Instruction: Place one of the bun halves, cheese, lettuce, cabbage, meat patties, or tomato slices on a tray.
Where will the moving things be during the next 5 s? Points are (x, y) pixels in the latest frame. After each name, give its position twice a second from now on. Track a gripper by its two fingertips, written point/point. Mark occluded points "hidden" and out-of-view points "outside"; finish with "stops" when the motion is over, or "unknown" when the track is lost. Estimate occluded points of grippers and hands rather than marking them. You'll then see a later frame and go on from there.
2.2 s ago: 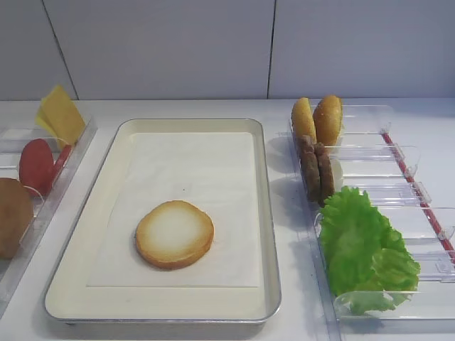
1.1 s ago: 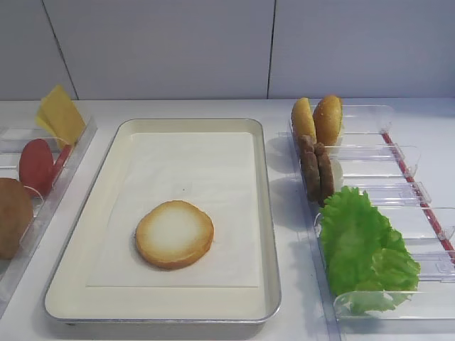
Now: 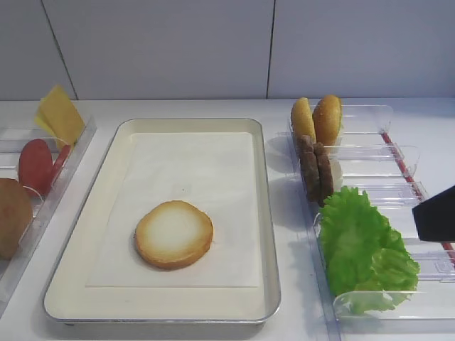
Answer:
green lettuce leaf: (351, 240) (351, 240) (351, 240) (350, 242) (346, 241) (335, 232) (318, 201) (270, 177) (177, 192) (154, 215) (146, 228)
robot's right gripper: (431, 233)/outside (384, 234)/(418, 241) (350, 247)/(387, 254) (339, 253)/(368, 259) (351, 260)/(356, 261) (337, 267)/(341, 267) (333, 193)/(337, 194) (266, 189)/(271, 189) (157, 185)/(162, 185) (115, 206)/(119, 205) (149, 221)/(154, 220)

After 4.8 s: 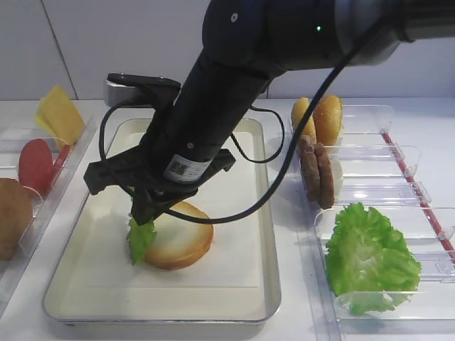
green lettuce leaf: (142, 227) (151, 229) (160, 230) (169, 232) stops
robot's right gripper: (133, 220)/(138, 219) (160, 220)/(164, 219) (174, 224)/(178, 222) (165, 241)/(212, 221) (179, 216)/(223, 194) (199, 166)/(235, 138) (238, 84)/(279, 61) (321, 142)/(361, 118) outside outside outside

